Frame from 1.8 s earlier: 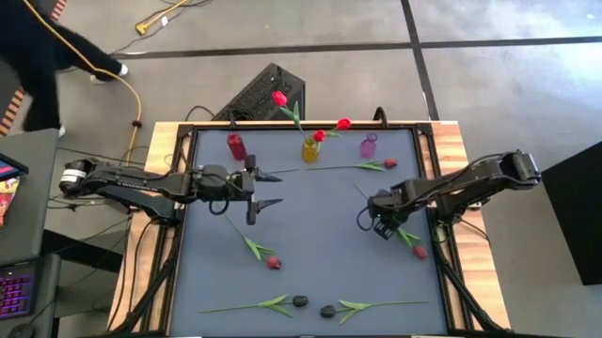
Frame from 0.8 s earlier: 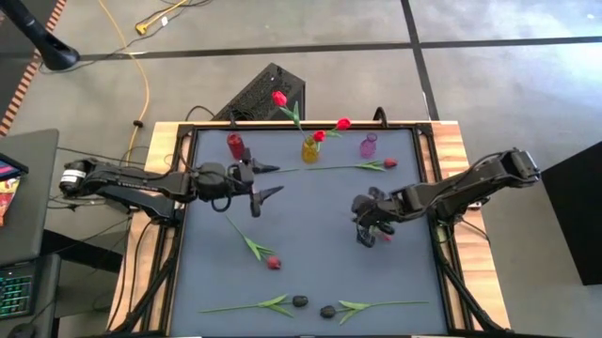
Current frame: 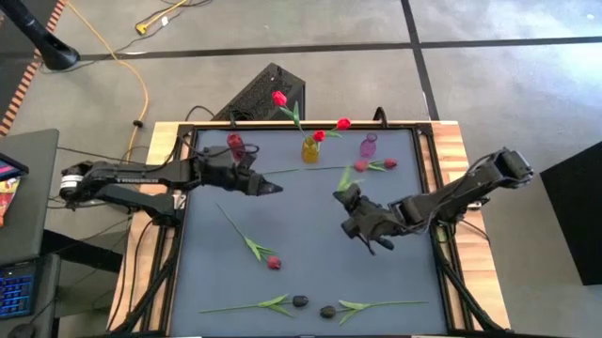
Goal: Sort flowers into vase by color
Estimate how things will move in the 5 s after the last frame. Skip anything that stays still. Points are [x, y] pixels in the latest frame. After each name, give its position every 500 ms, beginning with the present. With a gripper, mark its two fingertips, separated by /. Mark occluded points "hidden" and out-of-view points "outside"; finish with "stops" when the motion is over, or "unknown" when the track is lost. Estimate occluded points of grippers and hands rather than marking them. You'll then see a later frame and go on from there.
dark red tulip: [343, 186] [331, 188] [318, 190] [316, 190] [315, 188] [309, 186] [277, 144] [235, 88] [218, 89] [220, 91] [229, 97]
robot's left gripper: [279, 189]/[282, 190] [301, 209]/[304, 211] [307, 214]/[308, 216] [306, 212]/[306, 213] [306, 212]/[306, 212] [301, 214]/[301, 214] [277, 159]/[277, 159] [237, 100]/[237, 100] [224, 104]/[224, 104] [226, 106]/[226, 106] [233, 112]/[233, 112]
robot's right gripper: [335, 194]/[335, 194] [319, 195]/[318, 195] [313, 195]/[313, 195] [311, 198]/[311, 197] [310, 202]/[308, 201] [314, 207]/[310, 199] [327, 211]/[324, 199] [343, 211]/[343, 197] [345, 206]/[347, 192] stops

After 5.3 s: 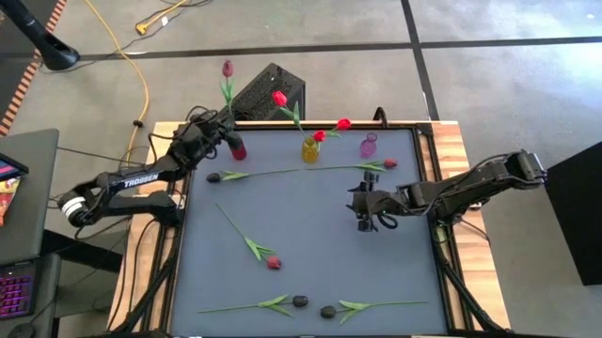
dark red tulip: [229, 100] [220, 116] [220, 121] [224, 117] [216, 122] stops
dark red tulip: [251, 241] [251, 241] [251, 241] [251, 241] [251, 241] [251, 241] [251, 241] [251, 241] [251, 241] [251, 241] [274, 241]
robot's left gripper: [232, 117]/[232, 117] [227, 124]/[231, 125] [231, 142]/[237, 145] [229, 144]/[236, 150] [227, 157]/[232, 163] [230, 190]/[233, 196] [232, 220]/[231, 229] [241, 235]/[238, 245] [244, 233]/[240, 242] [243, 236]/[242, 238] [266, 238]/[266, 238]

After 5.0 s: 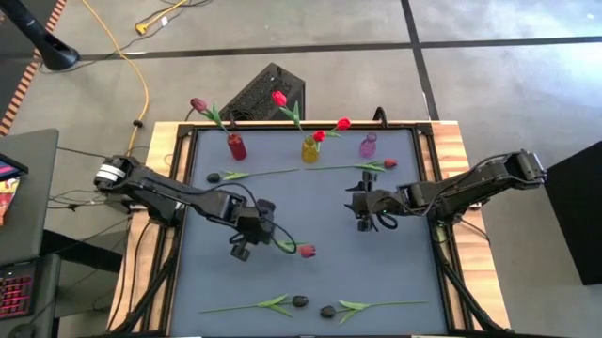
dark red tulip: [274, 241] [285, 202] [259, 142] [247, 129] [241, 127] [238, 121] stops
robot's left gripper: [266, 238]/[266, 238] [282, 201]/[282, 201] [258, 134]/[258, 134] [252, 129]/[252, 129] [244, 123]/[244, 123] [242, 119]/[242, 119] [241, 119]/[241, 119] [237, 121]/[237, 121] [236, 126]/[236, 126] [232, 129]/[237, 132] [234, 137]/[241, 144]

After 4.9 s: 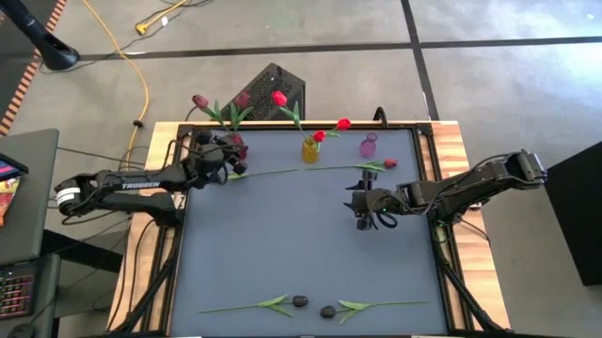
dark red tulip: [357, 166] [357, 166] [357, 166] [357, 166] [357, 167] [358, 171] [360, 185] [347, 199] [332, 205] [326, 205] [323, 205]
robot's left gripper: [233, 135]/[240, 142] [250, 148]/[255, 156] [279, 191]/[279, 202] [297, 206]/[295, 217] [296, 204]/[295, 215] [296, 200]/[295, 211] [296, 200]/[295, 211] [299, 200]/[299, 210] [301, 213]/[302, 219] [300, 212]/[302, 217] [298, 217]/[299, 221]
robot's right gripper: [345, 203]/[346, 189] [345, 203]/[346, 189] [348, 198]/[350, 184] [354, 176]/[357, 164] [344, 174]/[346, 163] [348, 175]/[349, 171] [346, 182]/[346, 182] [328, 206]/[328, 206] [313, 209]/[313, 209] [308, 210]/[308, 210] [305, 215]/[305, 215]

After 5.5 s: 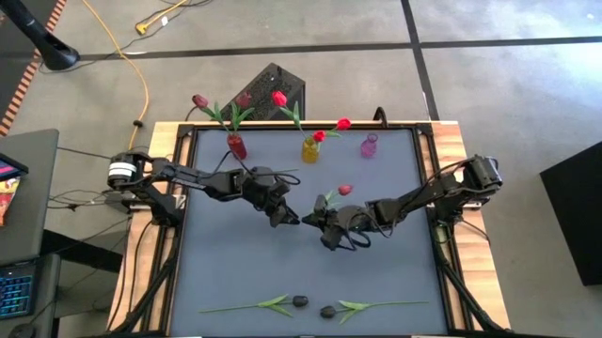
dark red tulip: [321, 206] [319, 202] [317, 200] [316, 198] [314, 196] [314, 194] [297, 195] [273, 162] [254, 128] [240, 119] [232, 116]
robot's left gripper: [298, 218]/[299, 222] [297, 221]/[298, 225] [296, 219]/[297, 223] [296, 217]/[297, 219] [296, 218]/[296, 218] [298, 213]/[298, 213] [287, 216]/[287, 216] [273, 160]/[273, 160] [258, 127]/[258, 127] [238, 124]/[239, 124] [234, 123]/[234, 123]
robot's right gripper: [303, 220]/[303, 220] [302, 216]/[302, 216] [302, 212]/[302, 212] [301, 214]/[301, 213] [300, 213]/[300, 213] [301, 217]/[298, 211] [316, 220]/[313, 207] [322, 216]/[320, 204] stops

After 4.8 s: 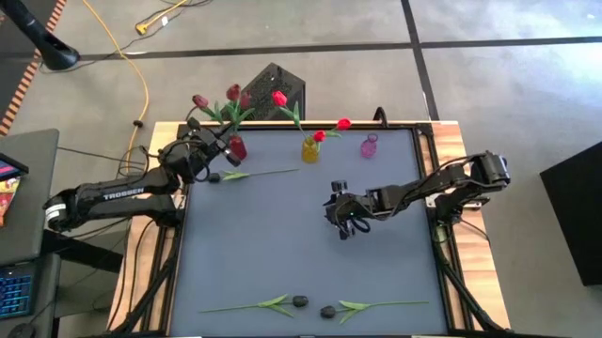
dark red tulip: [217, 119] [217, 119] [217, 119] [217, 119] [217, 120] [216, 124] [215, 128] [215, 129] [216, 127] [218, 129] [219, 131]
dark red tulip: [237, 120] [237, 120] [237, 120] [237, 120] [237, 120] [237, 120] [237, 120] [236, 122] [236, 127] [237, 131] [236, 134]
dark red tulip: [232, 117] [231, 113] [232, 113] [234, 113] [236, 114] [235, 116] [234, 118] [233, 118] [235, 119] [237, 124] [239, 128]
robot's left gripper: [236, 123]/[236, 123] [232, 121]/[232, 121] [230, 119]/[230, 119] [234, 120]/[234, 120] [234, 124]/[234, 124] [235, 130]/[235, 130] [235, 133]/[235, 133] [234, 134]/[235, 134] [231, 133]/[237, 138] [235, 136]/[240, 141] [234, 139]/[239, 144]

